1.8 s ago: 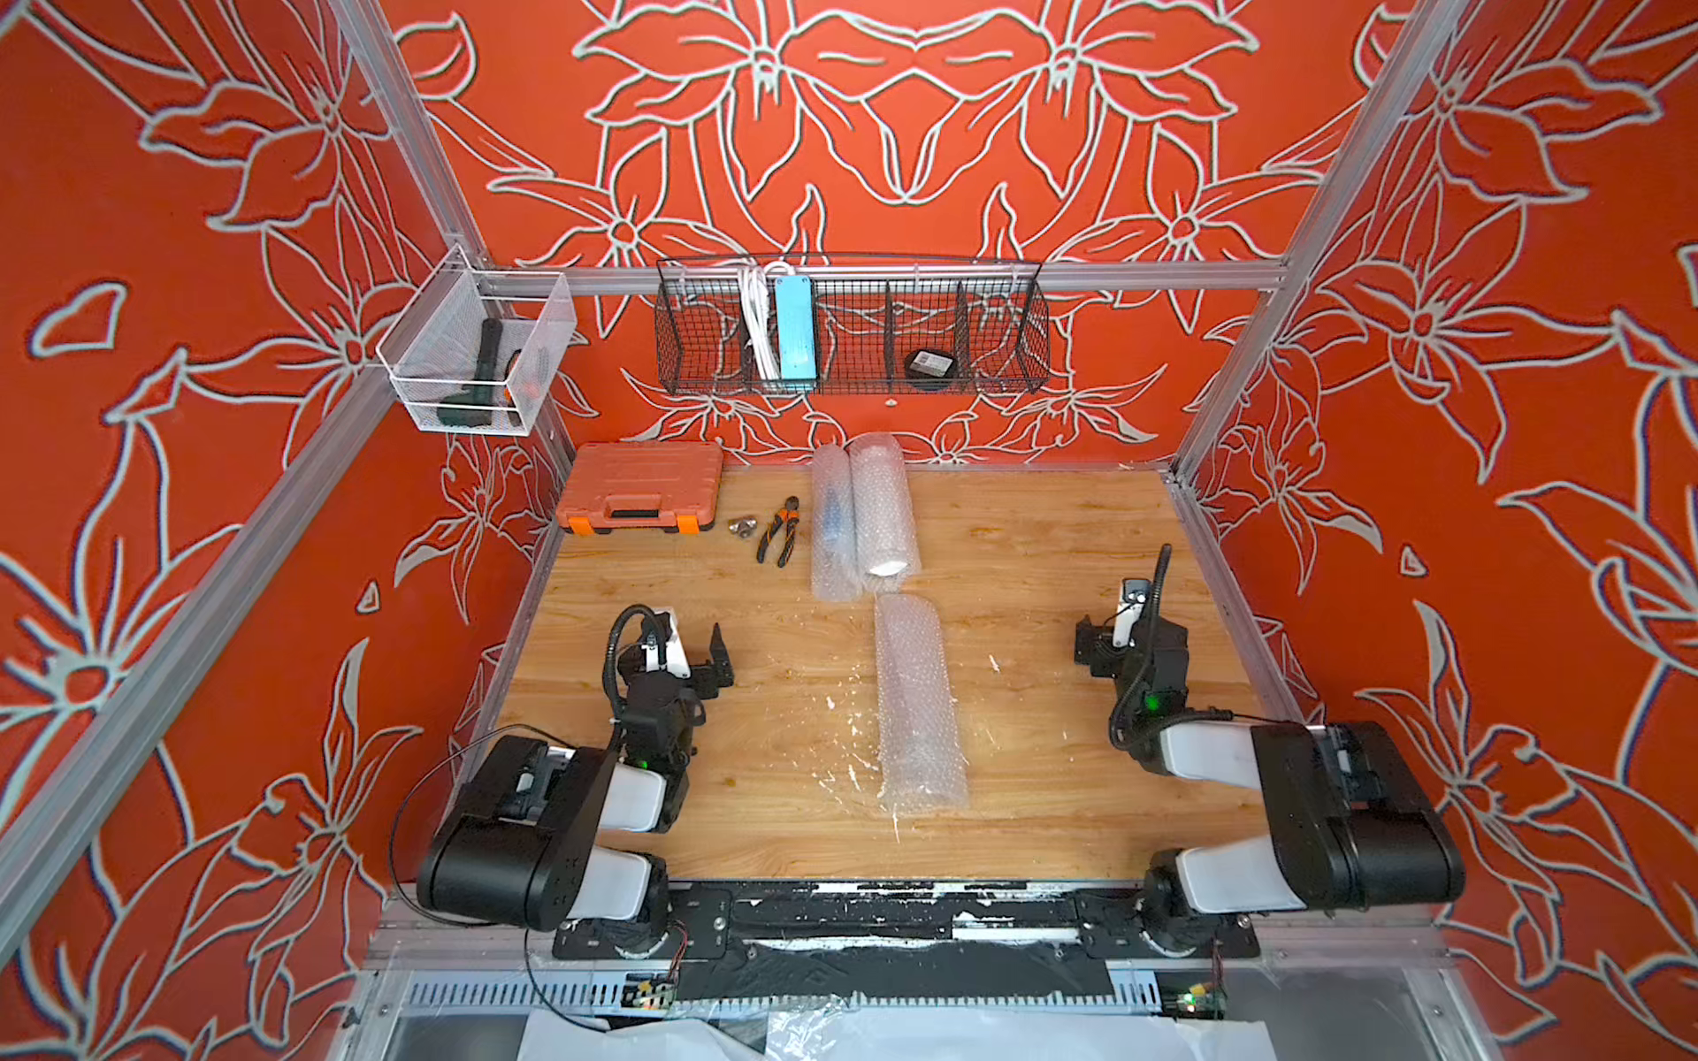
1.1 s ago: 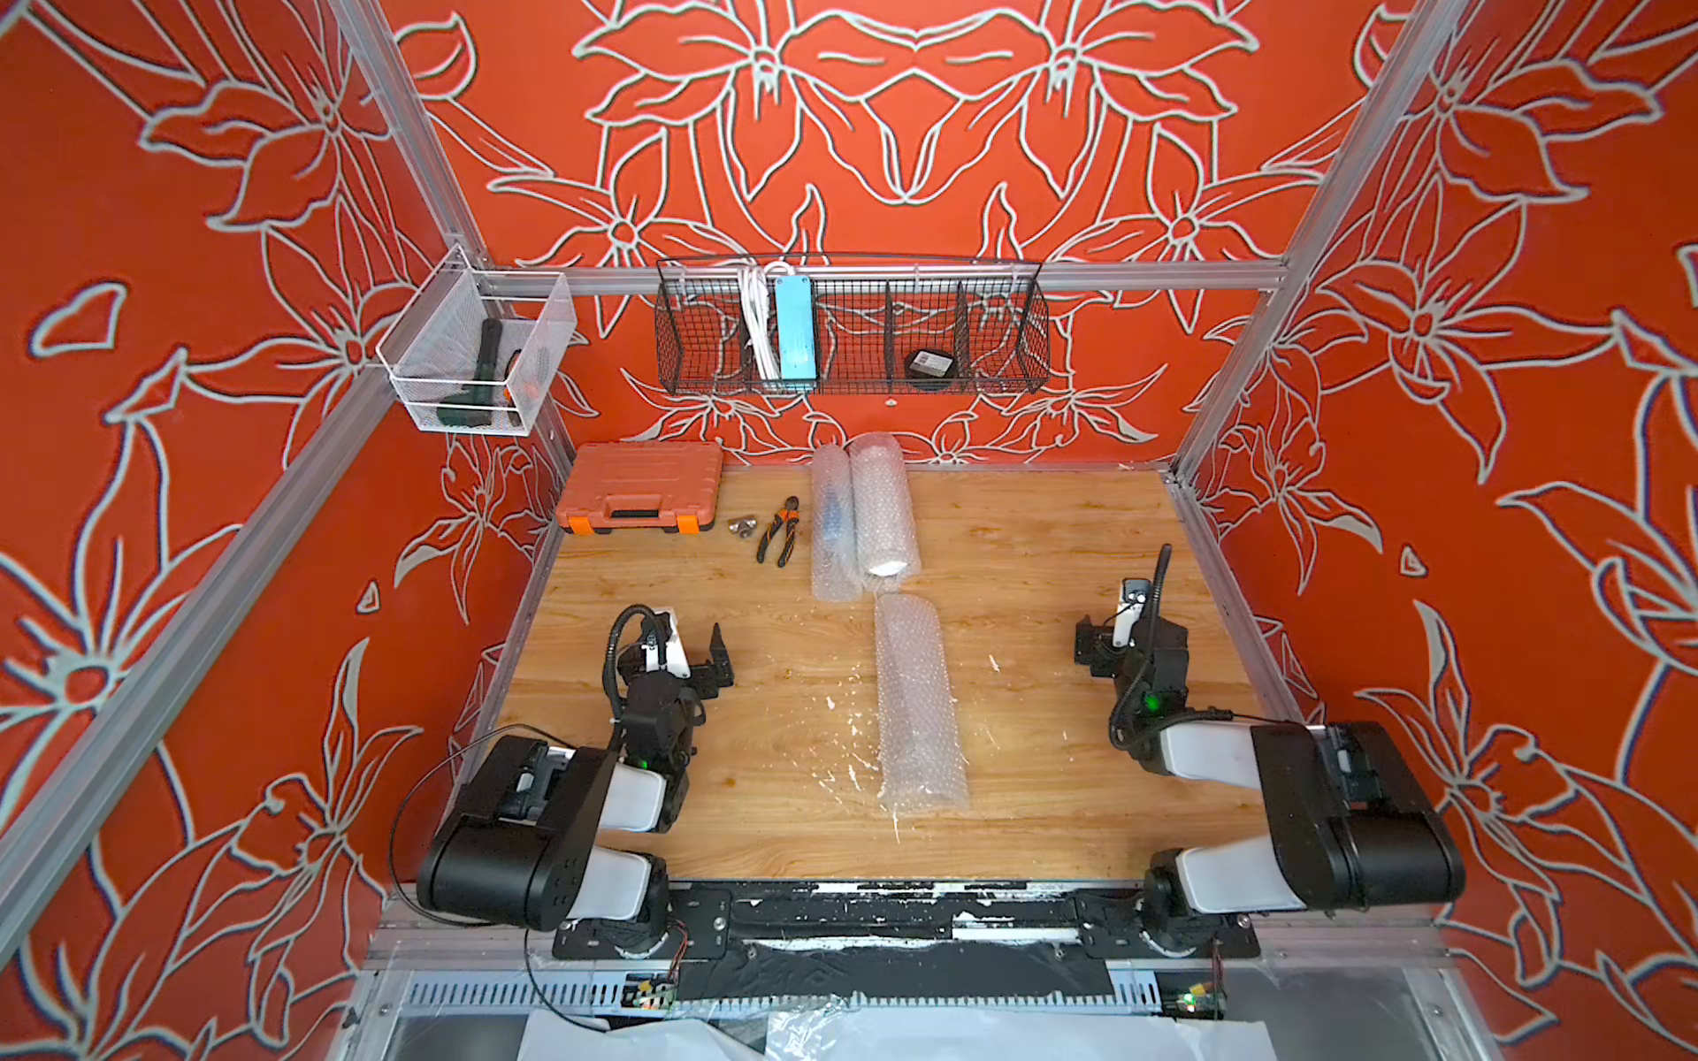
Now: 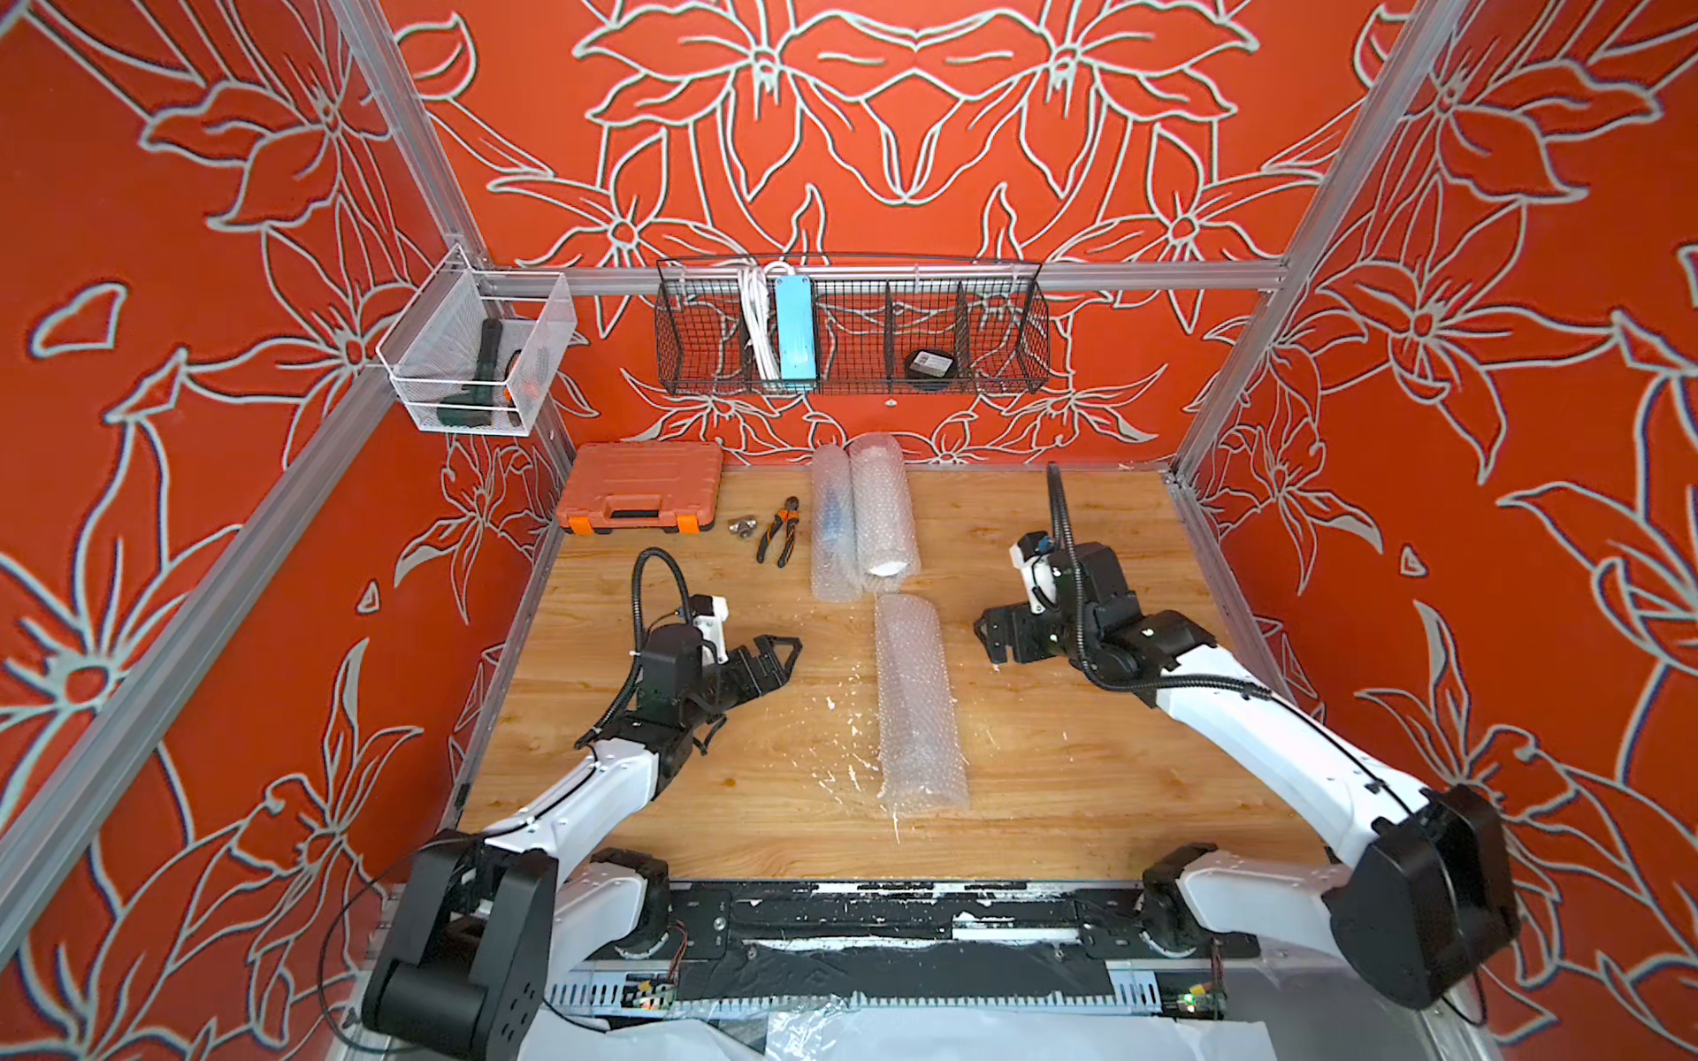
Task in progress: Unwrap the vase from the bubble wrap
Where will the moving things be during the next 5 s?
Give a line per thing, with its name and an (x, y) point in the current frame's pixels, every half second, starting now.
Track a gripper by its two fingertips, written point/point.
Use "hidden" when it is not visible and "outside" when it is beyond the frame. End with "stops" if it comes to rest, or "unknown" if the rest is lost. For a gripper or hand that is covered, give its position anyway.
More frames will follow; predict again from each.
left gripper: (799, 642)/(788, 637) (834, 668)/(823, 661) (850, 684)/(841, 674) (886, 687)/(876, 674) (937, 682)/(926, 666) stops
right gripper: (992, 660)/(974, 621) (917, 678)/(894, 638) (904, 682)/(882, 642) (922, 677)/(905, 640) (939, 676)/(929, 637) (942, 676)/(937, 634) (945, 676)/(939, 634) (942, 666)/(930, 627) (939, 658)/(923, 621) (940, 659)/(924, 622) (955, 654)/(943, 614)

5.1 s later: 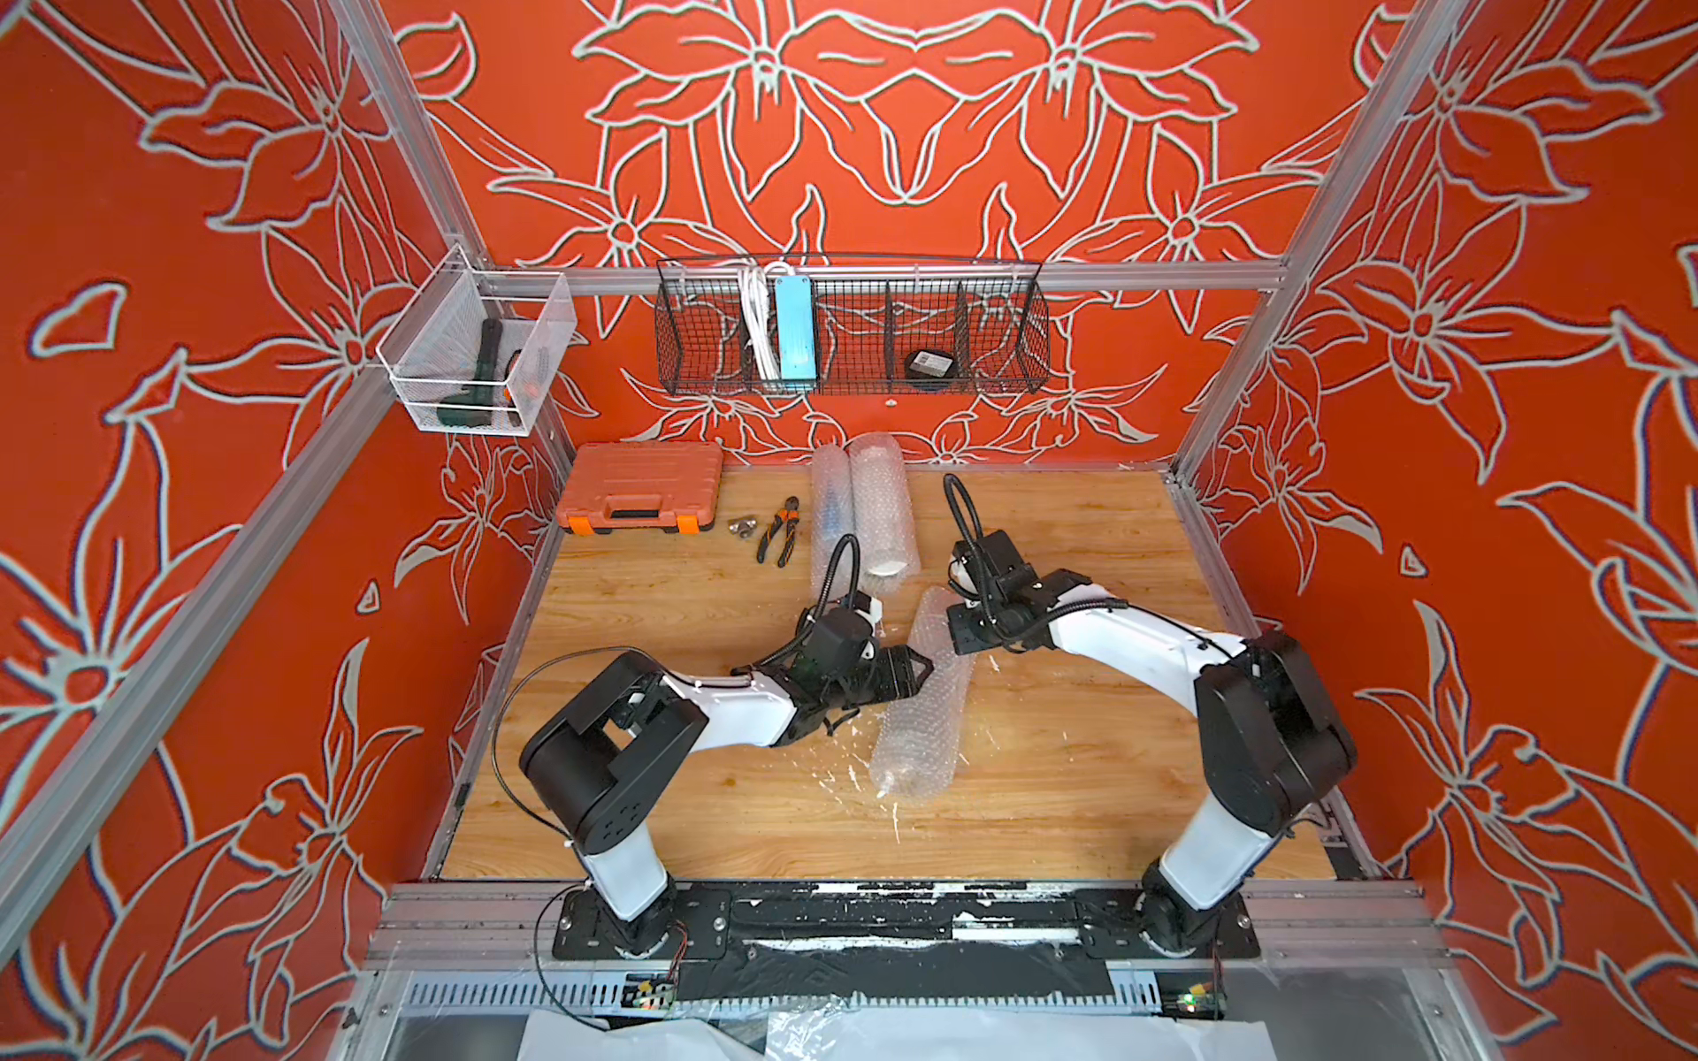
right gripper: (958, 653)/(947, 613) (958, 651)/(951, 611) (958, 650)/(952, 610) (960, 651)/(952, 611) (963, 653)/(952, 613) (958, 660)/(942, 623) (950, 666)/(931, 631) (971, 660)/(952, 623) (983, 660)/(966, 629) (995, 660)/(979, 634) (997, 697)/(983, 682)

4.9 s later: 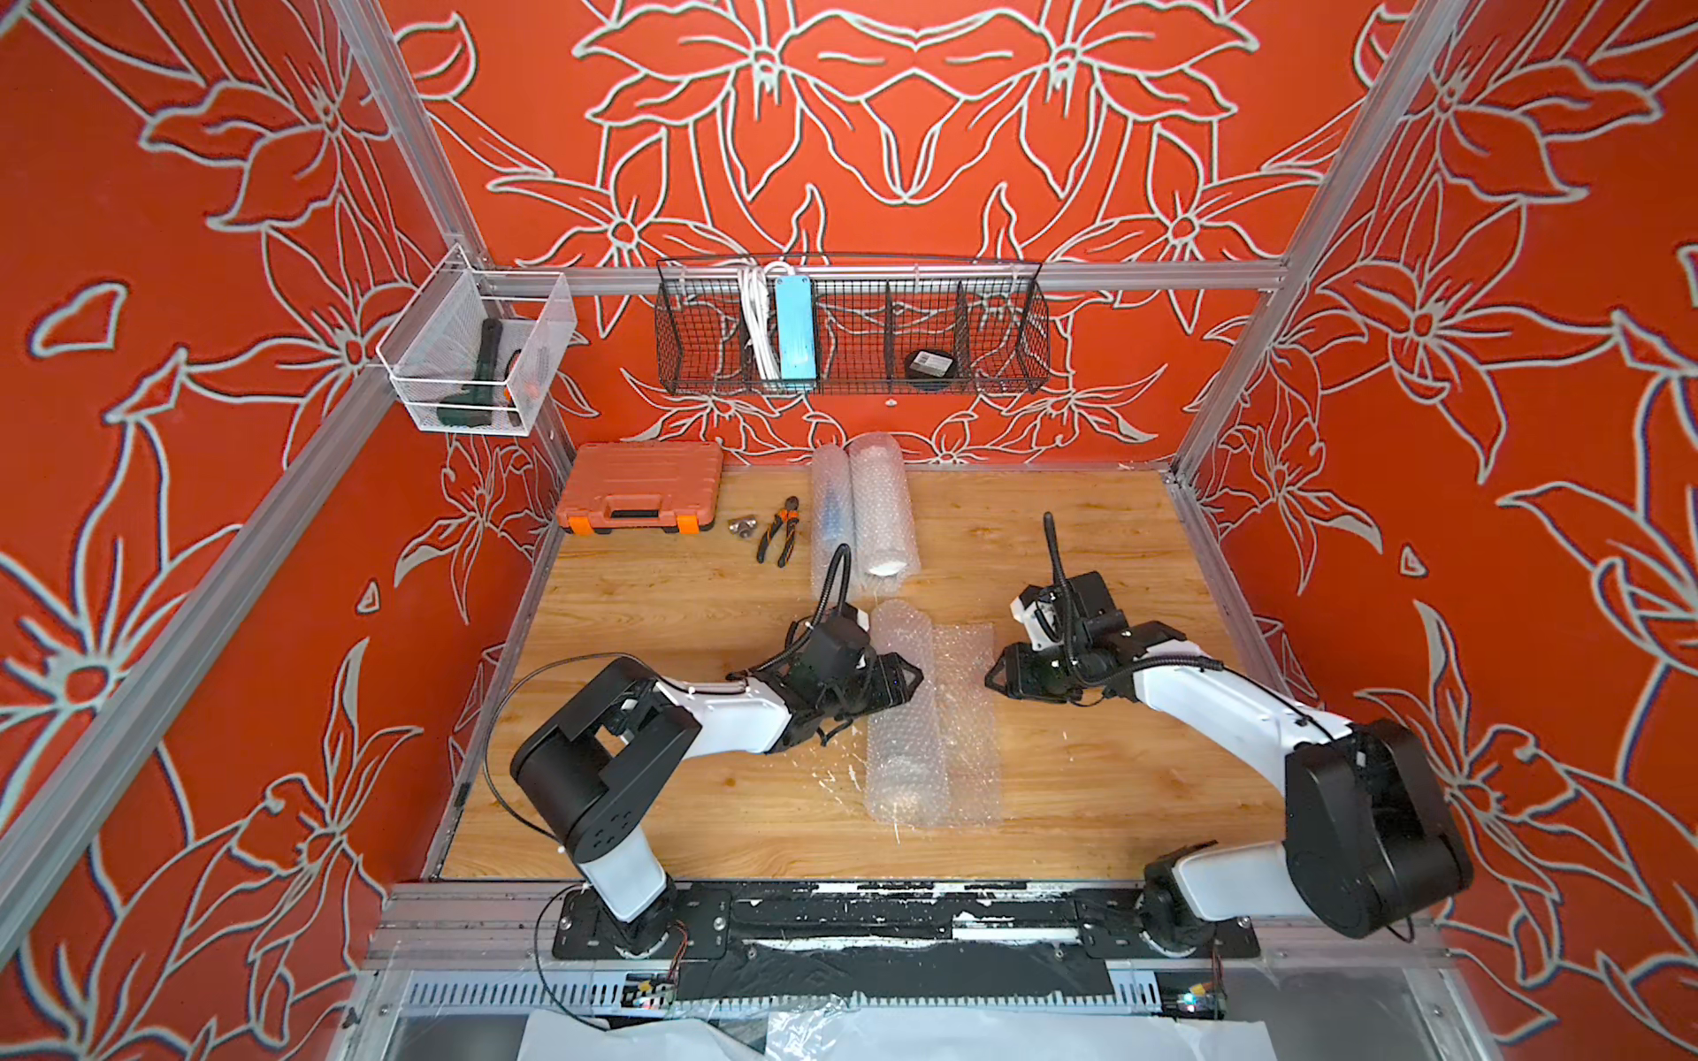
bubble wrap sheet: (931, 719) (929, 719) (926, 719) (931, 719) (921, 714) (913, 711) (909, 711) (905, 711) stops
clear glass vase: (905, 706) (902, 706) (899, 706) (902, 706) (889, 706) (876, 706) (870, 705) (863, 704) stops
left gripper: (926, 682)/(918, 666) (923, 682)/(915, 666) (921, 684)/(913, 668) (921, 690)/(918, 663) (907, 703)/(907, 674) (887, 710)/(890, 681) (881, 708)/(884, 676) (876, 705)/(879, 670) (871, 706)/(874, 670) (863, 714)/(866, 679) (851, 709)/(857, 671)
right gripper: (1000, 695)/(984, 679) (984, 706)/(976, 695) (979, 706)/(976, 698) (974, 679)/(971, 671) (963, 668)/(960, 660) stops

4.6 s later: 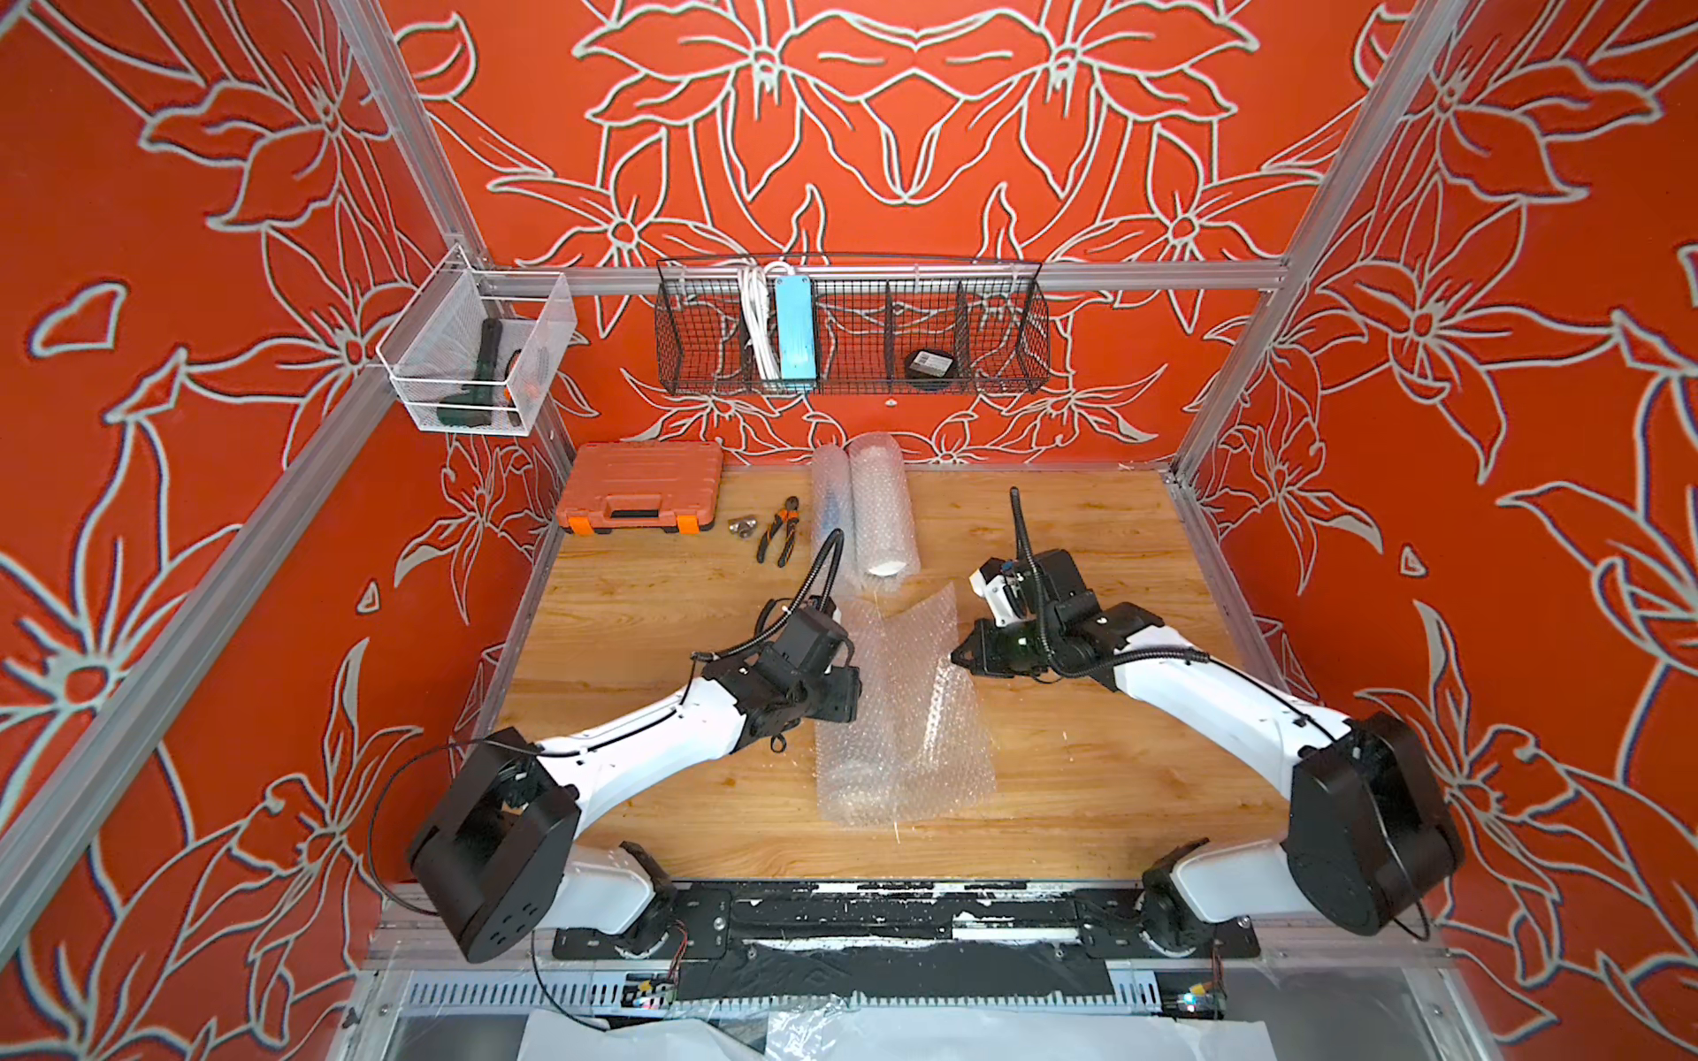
bubble wrap sheet: (899, 711) (890, 713) (880, 714) stops
clear glass vase: (854, 703) (852, 705) (849, 706) (846, 708) (846, 708) (846, 708) (849, 711) (847, 708) (845, 699) (842, 678) (844, 656)
left gripper: (857, 714)/(860, 679) (850, 707)/(857, 668) (843, 701)/(854, 658) (836, 695)/(852, 647) (862, 684)/(865, 650) (878, 714)/(883, 674) (883, 735)/(894, 692) (880, 744)/(891, 702) (875, 746)/(887, 702) (858, 748)/(882, 699) (843, 752)/(880, 695)

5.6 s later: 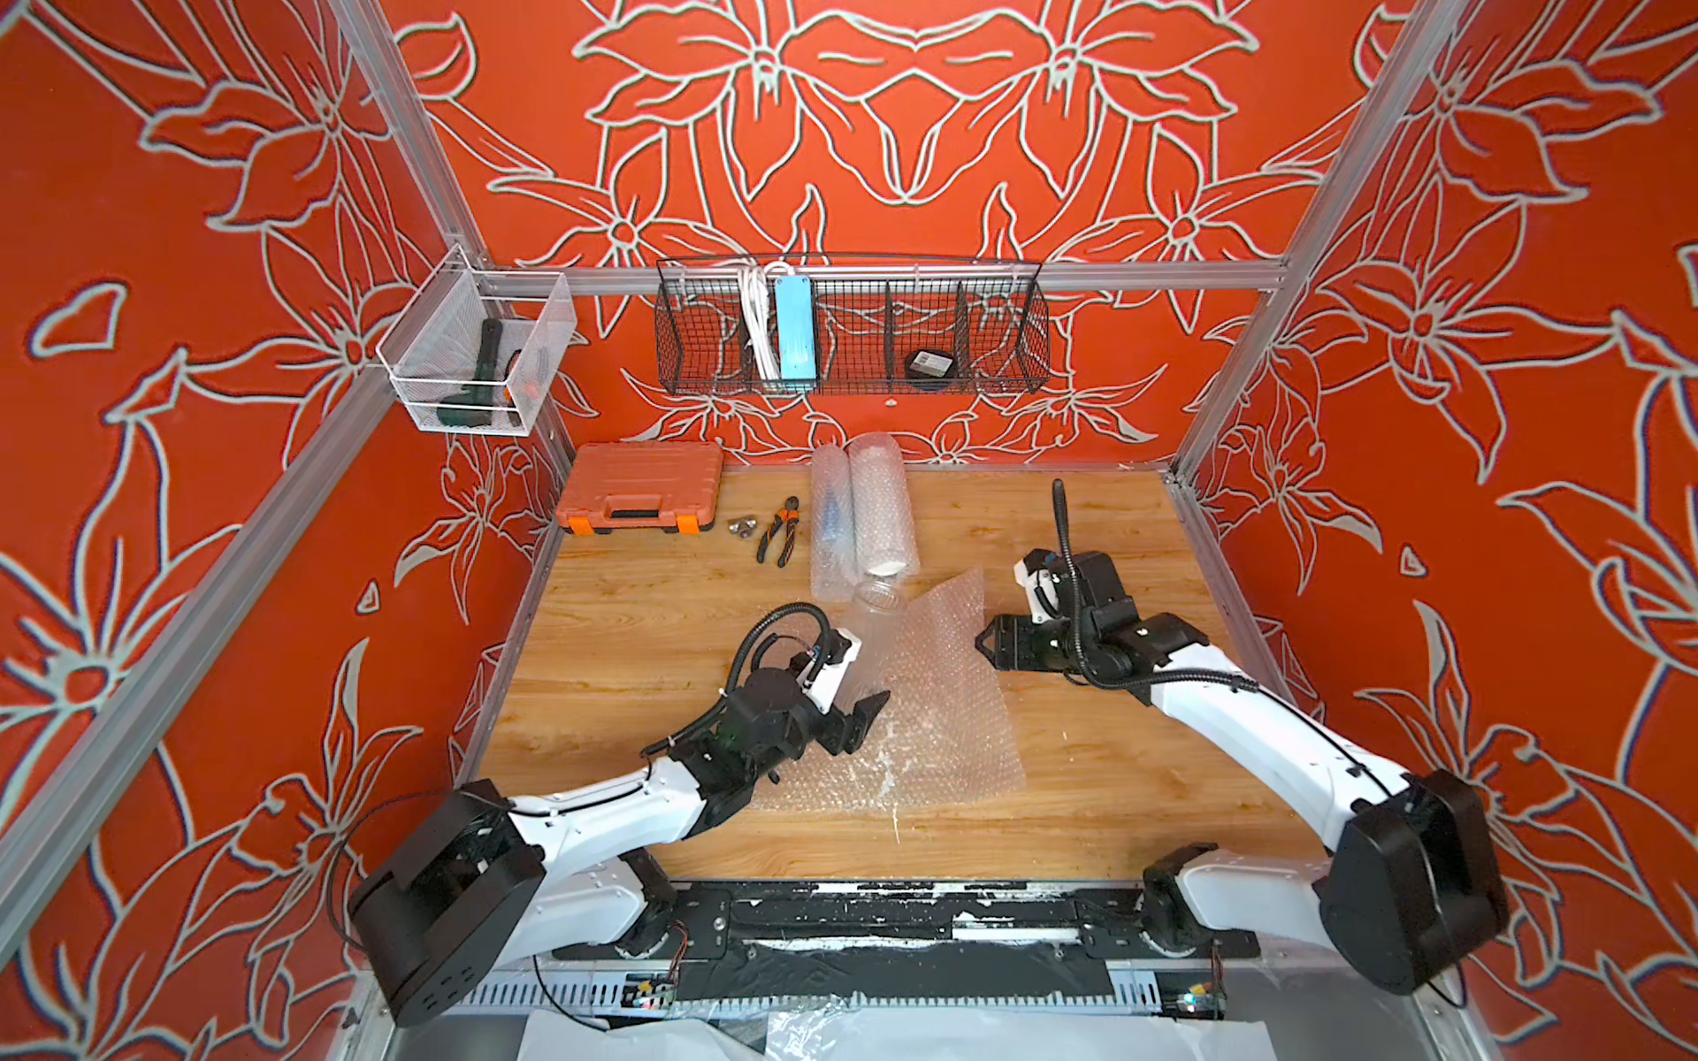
clear glass vase: (857, 653) (862, 671) (862, 679) (870, 675) (878, 671) (881, 672) (884, 673) (887, 674) stops
right gripper: (984, 655)/(974, 639) (984, 666)/(971, 650) (982, 653)/(955, 629) (971, 663)/(930, 638) (960, 674)/(905, 647) (953, 661)/(911, 641) (946, 649)/(917, 635) (941, 643)/(920, 632) (938, 645)/(919, 635) (937, 647)/(918, 639) (947, 647)/(932, 639)

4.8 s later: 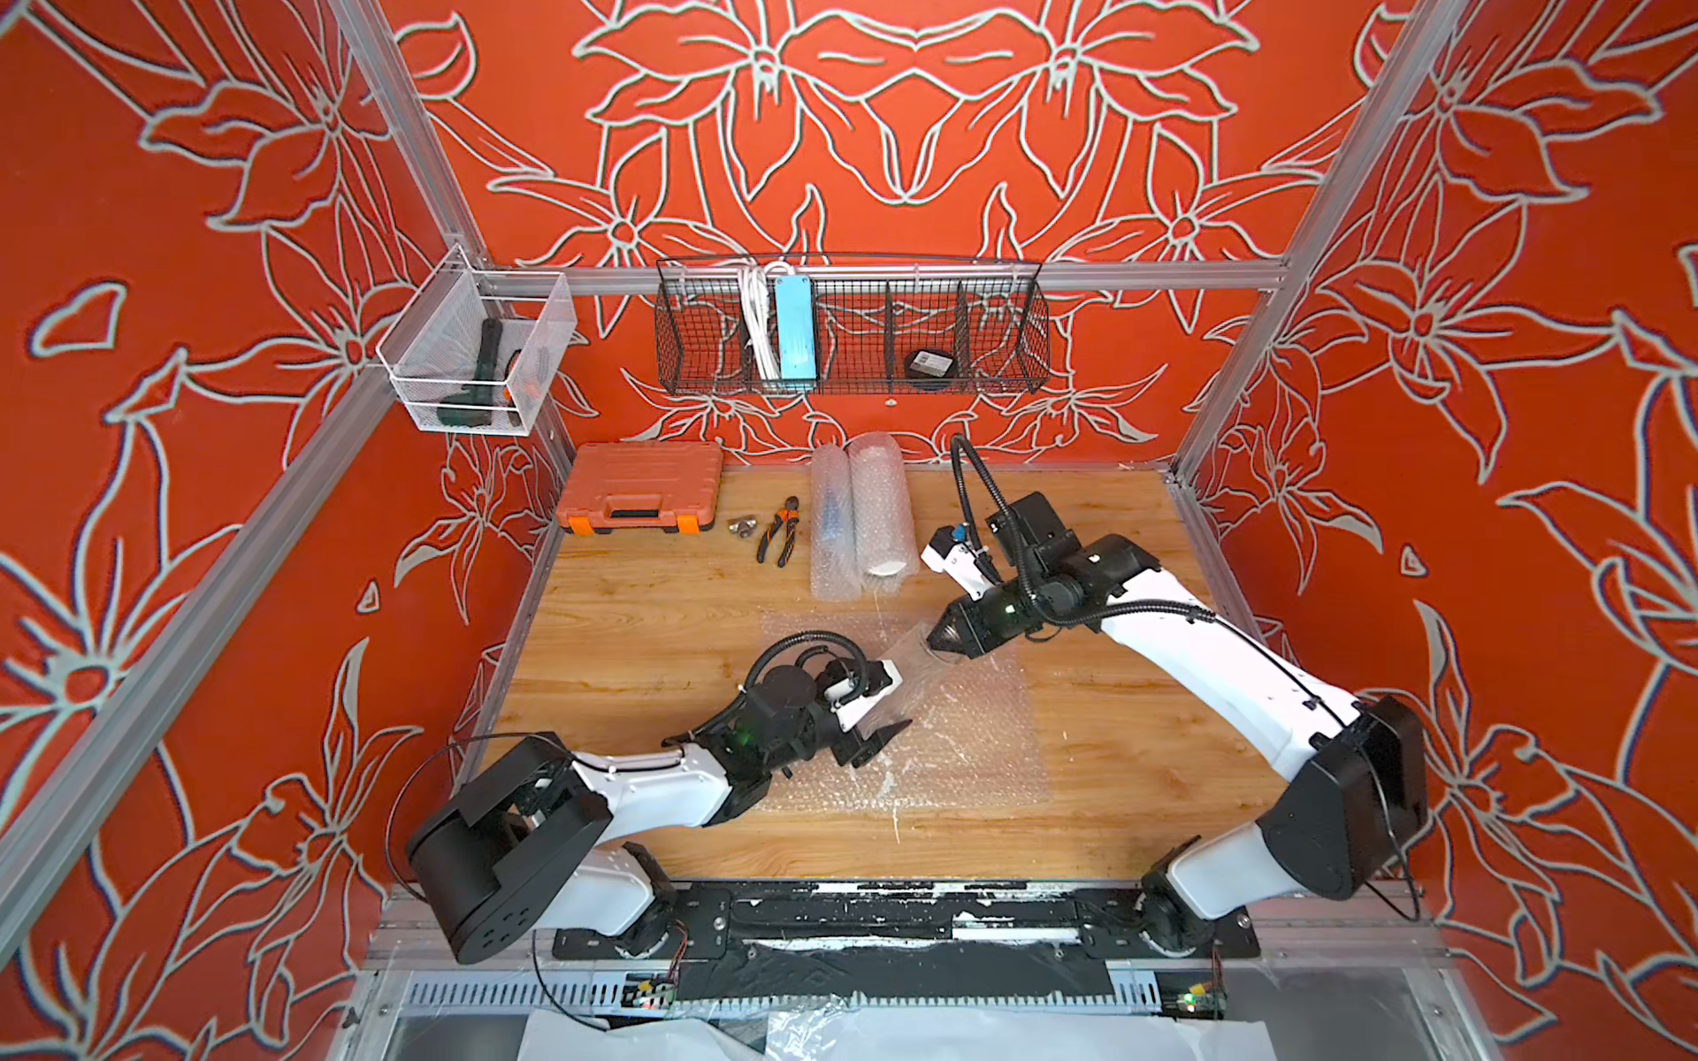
clear glass vase: (897, 679) (905, 670) (918, 650) (981, 577) (1027, 524) (1047, 510) (1064, 512) (1072, 511) stops
left gripper: (857, 767)/(913, 719) (864, 760)/(918, 708) (862, 745)/(913, 687) (832, 724)/(866, 654) (806, 719)/(829, 641) (793, 733)/(815, 655) stops
right gripper: (942, 650)/(926, 642) (956, 643)/(942, 635) (987, 618)/(974, 610) (1032, 555)/(1023, 532) (1066, 506)/(1060, 475) (1083, 489)/(1075, 461) (1093, 491)/(1086, 464) (1098, 491)/(1092, 463) (1101, 481)/(1093, 452) (1098, 473)/(1096, 439) (1108, 451)/(1114, 413)

